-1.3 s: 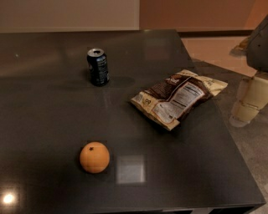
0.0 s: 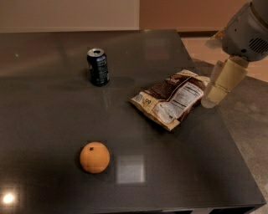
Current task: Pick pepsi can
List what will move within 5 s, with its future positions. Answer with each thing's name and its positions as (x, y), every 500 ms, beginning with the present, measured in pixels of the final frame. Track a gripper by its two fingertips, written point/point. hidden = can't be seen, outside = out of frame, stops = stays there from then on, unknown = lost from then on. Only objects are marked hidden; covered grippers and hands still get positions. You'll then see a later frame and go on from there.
robot gripper: (207, 105)/(207, 44) (178, 96)/(182, 41) (151, 87)/(160, 38) (130, 83)/(143, 38) (112, 80)/(130, 39) (101, 80)/(119, 42) (92, 77)/(110, 43) (85, 75)/(102, 42) (84, 75)/(100, 42) (90, 71)/(97, 53) (93, 69)/(96, 58)

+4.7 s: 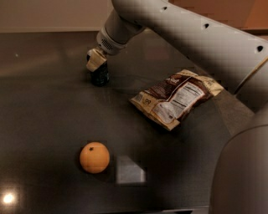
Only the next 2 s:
blue Pepsi can: (98, 67) (98, 68) (99, 68) (101, 62) (106, 54)
robot gripper: (91, 69)/(96, 56) (93, 69)/(96, 58) (94, 69)/(97, 58) (97, 63)/(100, 51) (101, 56)/(104, 43)

